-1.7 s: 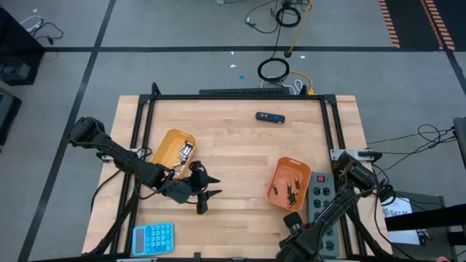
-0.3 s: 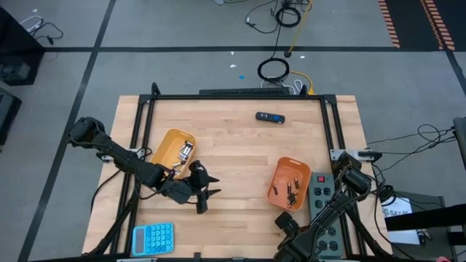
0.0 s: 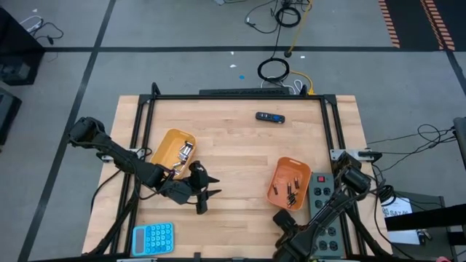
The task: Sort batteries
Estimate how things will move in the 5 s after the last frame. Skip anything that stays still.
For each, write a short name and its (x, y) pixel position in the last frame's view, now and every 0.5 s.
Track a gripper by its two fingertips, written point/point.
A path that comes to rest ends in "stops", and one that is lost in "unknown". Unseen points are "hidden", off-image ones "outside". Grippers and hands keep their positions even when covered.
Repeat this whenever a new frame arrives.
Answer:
silver battery: hidden hidden (245, 205) (225, 200) hidden hidden hidden hidden hidden hidden hidden
robot's left gripper: (220, 181)/(221, 190) (220, 175)/(221, 185) (219, 172)/(222, 182) (211, 194)/(212, 202) (201, 193)/(204, 200) (194, 189)/(197, 196) (192, 187)/(194, 194) (195, 190)/(195, 190) (194, 188)/(195, 190) stops
robot's right gripper: (293, 230)/(288, 224) (284, 218)/(279, 213) (267, 204)/(264, 198) (259, 210)/(260, 203) stops

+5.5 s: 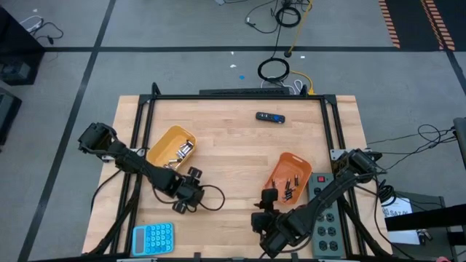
robot's left gripper: (199, 187)/(195, 195) (194, 188)/(194, 197) (190, 188)/(191, 197) (192, 186)/(193, 194) (194, 191)/(194, 192) (197, 184)/(197, 185) (191, 166)/(191, 167) (171, 150)/(176, 158) (182, 148)/(187, 157) (196, 150)/(198, 155) (195, 138)/(195, 138)
robot's right gripper: (255, 212)/(255, 205) (232, 207)/(232, 199) (214, 205)/(213, 196) (219, 208)/(217, 199) (228, 212)/(227, 202) (236, 205)/(236, 195) (239, 203)/(240, 193) (247, 203)/(248, 193) (257, 189)/(259, 179) (265, 156)/(266, 151) (281, 137)/(281, 133)

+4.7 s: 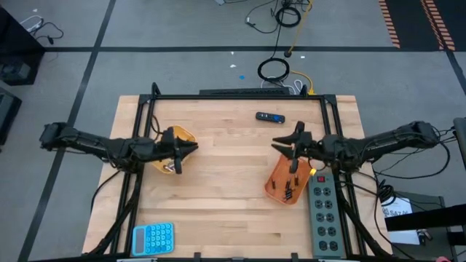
robot's left gripper: (198, 144)/(199, 147) (193, 139)/(193, 139) (188, 138)/(188, 138) stops
robot's right gripper: (271, 146)/(272, 141) (290, 132)/(291, 129) (303, 127)/(304, 124) (303, 127)/(304, 124) (297, 130)/(299, 127) stops

